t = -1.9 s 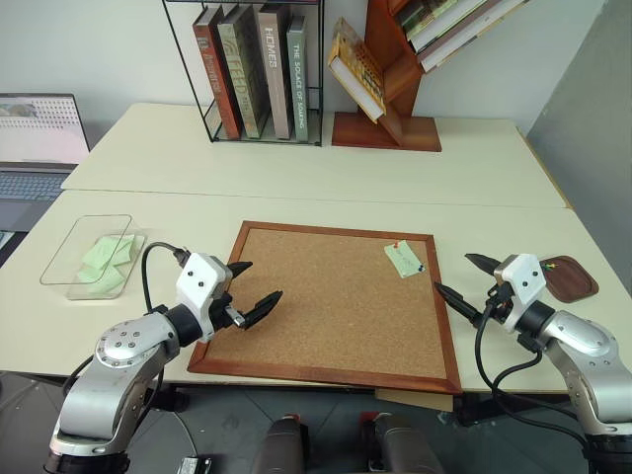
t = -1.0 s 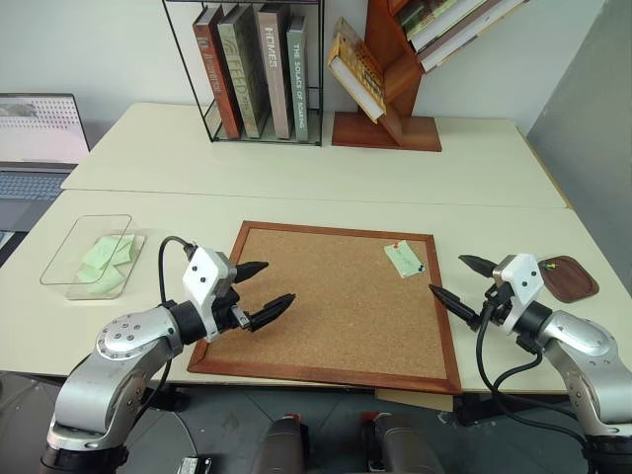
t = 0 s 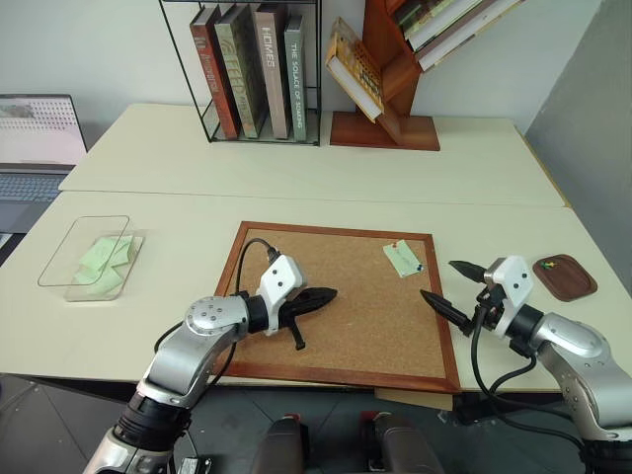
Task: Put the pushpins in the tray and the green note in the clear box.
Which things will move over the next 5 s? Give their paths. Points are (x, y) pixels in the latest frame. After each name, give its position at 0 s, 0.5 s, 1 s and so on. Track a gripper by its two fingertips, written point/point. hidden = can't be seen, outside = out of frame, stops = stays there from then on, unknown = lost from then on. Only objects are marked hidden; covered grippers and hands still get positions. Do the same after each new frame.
red pushpin: (396, 245) (396, 245) (396, 245) hidden hidden hidden hidden hidden hidden hidden (571, 275)
left gripper: (337, 290)/(337, 293) (342, 297)/(342, 299) (343, 297)/(343, 299) (342, 297)/(342, 299) (342, 297)/(342, 299) (345, 298)/(345, 301) stops
right gripper: (448, 262)/(420, 290) (427, 237)/(396, 264) (407, 238)/(385, 250) (398, 241)/(390, 245) (401, 238)/(397, 240) (434, 218)/(431, 220) (522, 244)/(519, 247) (571, 271)/(566, 274) (557, 267)/(537, 278) (500, 260)/(477, 273) (443, 252)/(418, 268)

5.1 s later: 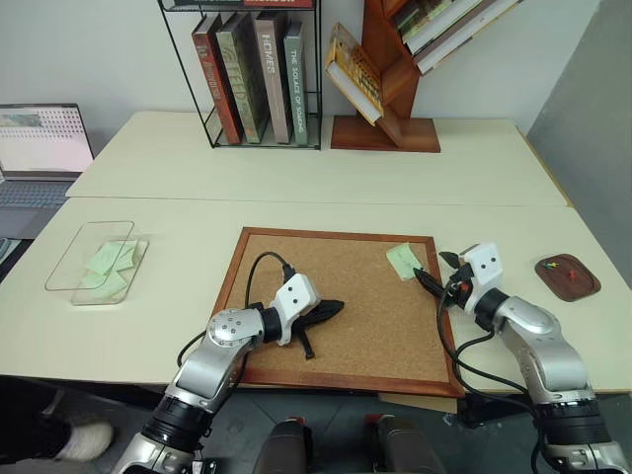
right gripper: (438, 253)/(413, 269) (424, 262)/(414, 269) (419, 265)/(416, 269) (453, 255)/(449, 258) (509, 238)/(505, 241) (555, 262)/(551, 264) (576, 265)/(552, 271) (561, 251)/(519, 264) (488, 235)/(454, 251) (427, 260)/(402, 280) (406, 271)/(394, 283)

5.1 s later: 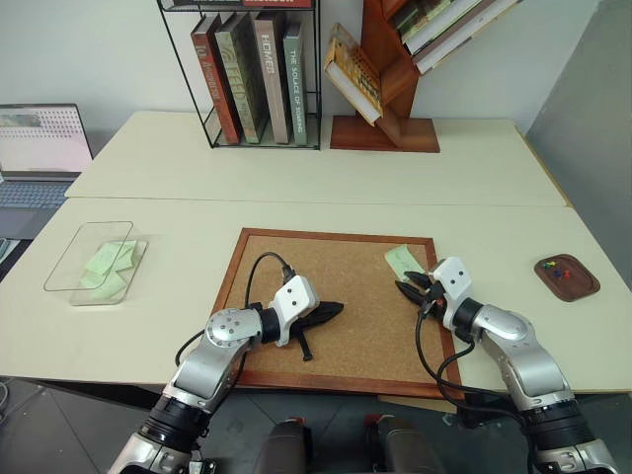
white pushpin: (404, 275) (400, 264) (397, 249) (394, 246) (390, 243) (387, 244) (383, 245) (383, 244) (388, 242) hidden hidden
green note: (404, 263) (400, 252) (396, 238) (394, 229) (391, 224) (388, 224) (386, 223) (385, 224) (380, 228) (381, 245) (382, 256)
left gripper: (344, 304)/(344, 306) (344, 304)/(344, 306) (344, 304)/(344, 306) (347, 271)/(357, 274) (356, 235)/(375, 236) (381, 217)/(389, 217) (388, 215)/(391, 216) (386, 219)/(388, 220) (378, 218)/(380, 221) (382, 234)/(384, 237) (384, 245)/(385, 248)
right gripper: (404, 273)/(395, 281) (399, 262)/(395, 268) (396, 248)/(393, 252) (394, 244)/(391, 248) (390, 241)/(388, 245) (387, 242)/(385, 246) (383, 243)/(382, 247) (383, 242)/(381, 246) (412, 236)/(410, 241) (520, 234)/(516, 237) (564, 270)/(558, 272)

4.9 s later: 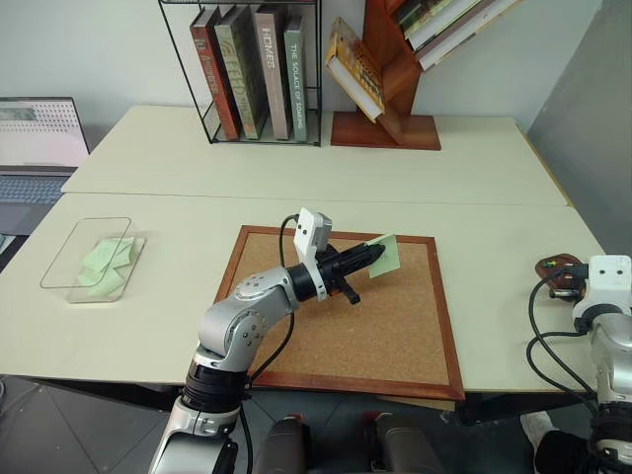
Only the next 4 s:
green note: (382, 256) (384, 257) (385, 254) (308, 244) (197, 240) (85, 236) (101, 237) (114, 231) (120, 234)
left gripper: (384, 245)/(385, 248) (386, 247)/(387, 249) (386, 244)/(388, 246) (309, 234)/(311, 237) (196, 233)/(198, 236) (82, 231)/(85, 234) (128, 218)/(143, 225) (172, 196)/(202, 208) (225, 217)/(253, 235)
right gripper: (563, 271)/(559, 273) (566, 269)/(556, 272) (599, 246)/(561, 244) (538, 219)/(490, 237) (440, 228)/(411, 262) (342, 236)/(331, 287) (359, 243)/(344, 290) (379, 250)/(359, 292) (403, 260)/(380, 297)

